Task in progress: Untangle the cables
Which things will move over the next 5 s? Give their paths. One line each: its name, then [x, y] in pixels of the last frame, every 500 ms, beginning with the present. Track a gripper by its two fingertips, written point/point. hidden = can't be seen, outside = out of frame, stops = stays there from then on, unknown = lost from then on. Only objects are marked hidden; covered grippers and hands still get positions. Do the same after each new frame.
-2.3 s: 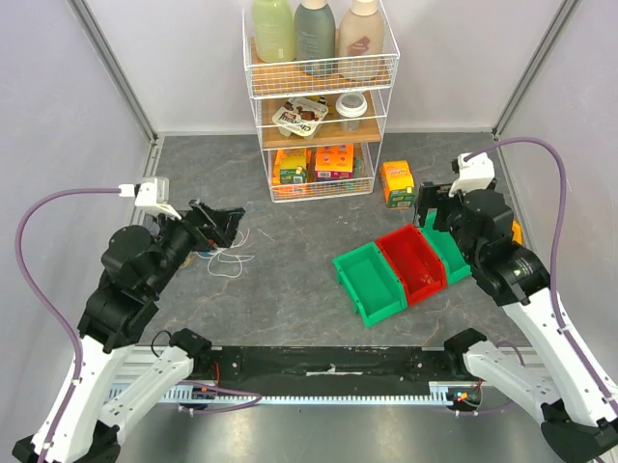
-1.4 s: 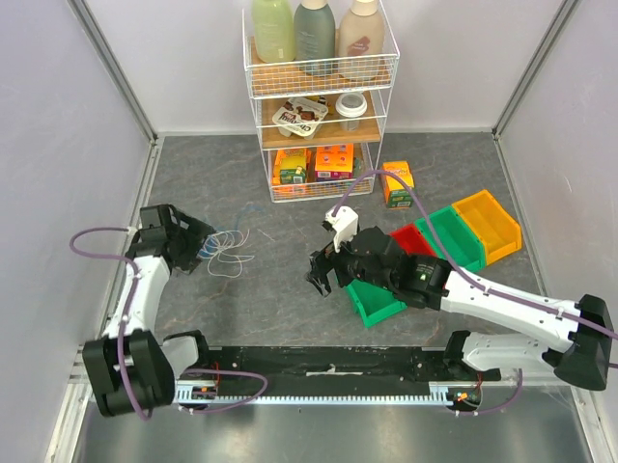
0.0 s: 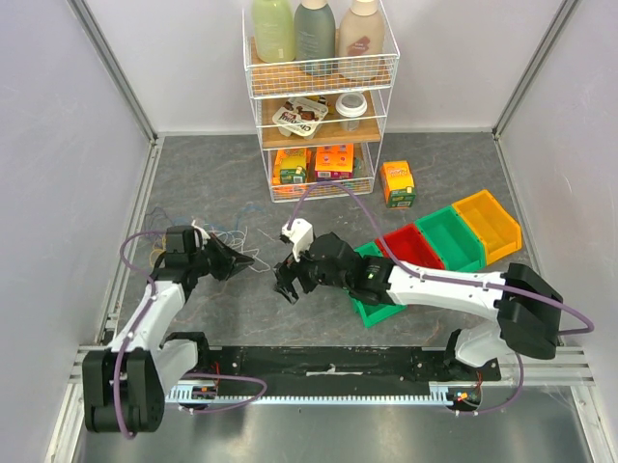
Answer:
short white cable: [238, 251] [239, 252] [246, 257] [259, 262] [267, 260] [297, 244] [339, 236] [351, 242] [344, 251] [335, 247] [347, 248]
long white cable: [226, 247] [227, 248] [230, 250] [234, 254] [238, 255] [246, 254] [248, 252] [234, 246] [213, 238] [199, 242] [218, 244]
robot's left gripper: [252, 260]/[252, 260] [255, 262]/[255, 262] [256, 264]/[256, 264] [238, 263]/[249, 247] [246, 267]/[254, 252] [255, 272]/[255, 272] [242, 269]/[242, 269] [212, 255]/[212, 255] [192, 246]/[192, 246] [193, 252]/[193, 252] [194, 255]/[194, 255]
robot's right gripper: [274, 286]/[293, 263] [256, 291]/[266, 273] [256, 277]/[256, 277] [287, 278]/[287, 278] [303, 275]/[303, 275] [334, 234]/[334, 234] [447, 197]/[447, 197] [468, 193]/[468, 193] [509, 203]/[509, 203] [409, 224]/[409, 224] [495, 216]/[495, 216]

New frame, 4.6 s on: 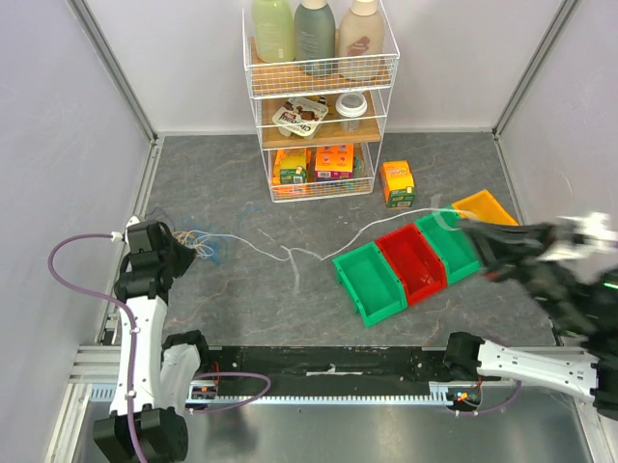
short white cable: [333, 246] [351, 248] [358, 252] [363, 255] [371, 253] [372, 249] [474, 233] [422, 247] [405, 259] [388, 271] [372, 283]
long white cable: [196, 243] [224, 244] [252, 250] hidden [273, 260] [261, 260] [236, 256] [236, 262] [236, 264] [236, 267] [237, 269]
robot's left gripper: [193, 252]/[193, 252] [196, 256]/[198, 253] [227, 253]/[241, 235] [299, 274]/[311, 255] [323, 275]/[330, 258] [309, 255]/[309, 255] [237, 247]/[237, 247] [242, 258]/[242, 258] [245, 263]/[245, 263] [245, 253]/[245, 253] [249, 252]/[249, 252]
robot's right gripper: [458, 217]/[458, 217] [467, 215]/[467, 215] [428, 223]/[428, 223] [424, 224]/[424, 224] [432, 225]/[432, 225] [440, 225]/[440, 225] [531, 225]/[531, 225] [426, 212]/[426, 212] [390, 210]/[390, 210] [376, 244]/[376, 244] [360, 270]/[360, 270]

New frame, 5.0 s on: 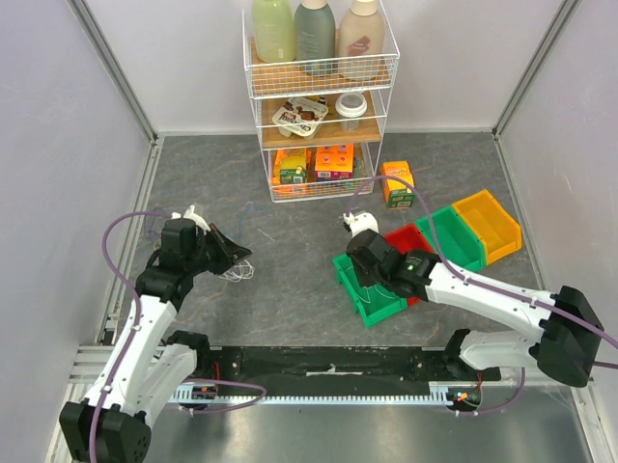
long white cable: [237, 269] [242, 267] [245, 269] [249, 274] [257, 275] [262, 268] [273, 266] [281, 264] [283, 268] [290, 274] [303, 264]
robot's left gripper: [249, 252]/[249, 252] [254, 249]/[254, 249] [258, 250]/[258, 250] [262, 255]/[262, 255] [264, 257]/[264, 257] [240, 252]/[252, 243] [252, 269]/[268, 255] [261, 280]/[276, 267] [271, 281]/[282, 268] [275, 268]/[279, 251] [258, 271]/[267, 259]
robot's right gripper: [360, 270]/[360, 270] [358, 278]/[370, 272] [290, 274]/[310, 253] [253, 273]/[270, 262] [259, 276]/[259, 276] [298, 248]/[298, 248] [307, 247]/[307, 247] [312, 243]/[312, 243] [292, 248]/[292, 248] [332, 267]/[332, 267] [325, 237]/[325, 237]

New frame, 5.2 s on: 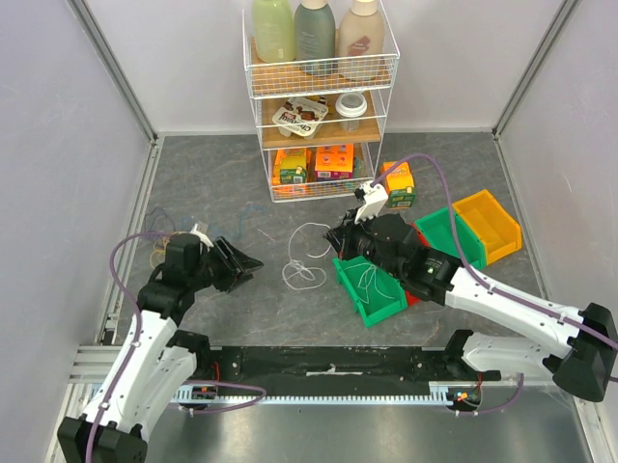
long white cable: [307, 258] [314, 253] [314, 256] [314, 242] [328, 240] [336, 250] [328, 258] [321, 266] [312, 274] [348, 271] [386, 264]
robot's left gripper: [252, 274]/[261, 264] [273, 292]/[284, 284] [288, 280]/[298, 273] [276, 267]/[276, 267] [215, 250]/[215, 250] [179, 245]/[179, 245] [113, 258]/[113, 258] [90, 260]/[90, 260] [244, 237]/[244, 237] [327, 239]/[327, 239] [374, 222]/[374, 222]
robot's right gripper: [325, 232]/[325, 232] [326, 232]/[326, 232] [329, 234]/[329, 234] [364, 215]/[364, 215] [477, 208]/[477, 208] [525, 224]/[525, 224] [587, 242]/[587, 242] [532, 236]/[532, 236] [381, 235]/[381, 235] [376, 226]/[376, 226] [397, 210]/[397, 210]

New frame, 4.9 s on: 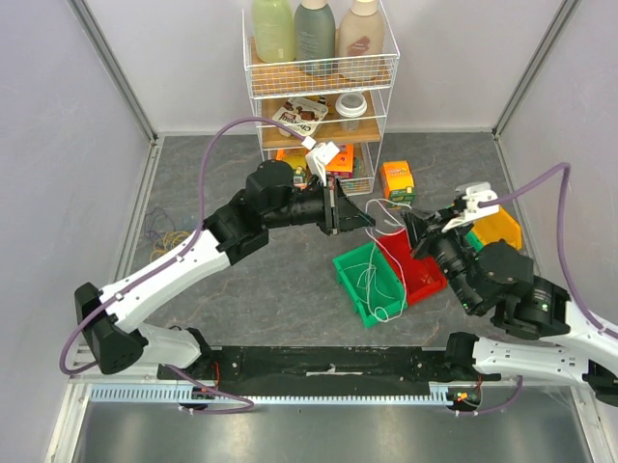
long white cable: [387, 262] [375, 282] [373, 283] [368, 280] [367, 280] [367, 281] [369, 286] stops
robot's left gripper: [375, 222]/[375, 222] [359, 264]/[359, 264] [355, 275]/[360, 276] [327, 263]/[347, 266] [342, 237]/[354, 237] [352, 243]/[353, 243] [358, 267]/[358, 267] [353, 273]/[353, 273] [353, 273]/[353, 273] [307, 253]/[326, 256] [224, 240]/[240, 226]
robot's right gripper: [400, 207]/[400, 207] [381, 257]/[381, 257] [377, 269]/[377, 269] [379, 286]/[379, 286] [375, 287]/[375, 287] [374, 284]/[374, 284] [374, 286]/[374, 286] [367, 275]/[384, 272] [370, 292]/[389, 289] [361, 289]/[377, 287] [364, 275]/[384, 270]

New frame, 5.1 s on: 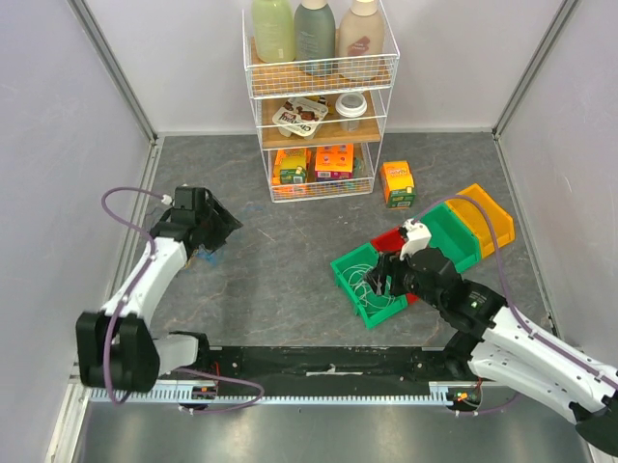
blue cable: [208, 241] [208, 241] [205, 241] [228, 236] [267, 276] [259, 273] stops
yellow cable: [174, 251] [176, 252] [180, 251] [226, 245] [253, 262] stops
dark purple cable: [159, 226] [159, 226] hidden [188, 230] hidden hidden [222, 231] [219, 231] stops
robot's left gripper: [225, 240]/[239, 225] [228, 237]/[231, 229] [216, 200]/[216, 200] [219, 167]/[219, 167] [296, 260]/[296, 260] [289, 264]/[289, 264] [245, 265]/[263, 253] [200, 256]/[207, 235] [202, 253]/[205, 237] [212, 250]/[214, 239] [206, 237]/[206, 237]
robot's right gripper: [365, 276]/[386, 270] [371, 280]/[392, 275] [371, 277]/[392, 272] [367, 268]/[389, 263] [338, 281]/[357, 266] [295, 285]/[311, 268] [310, 279]/[328, 263] [322, 280]/[342, 265] [325, 283]/[344, 266] stops

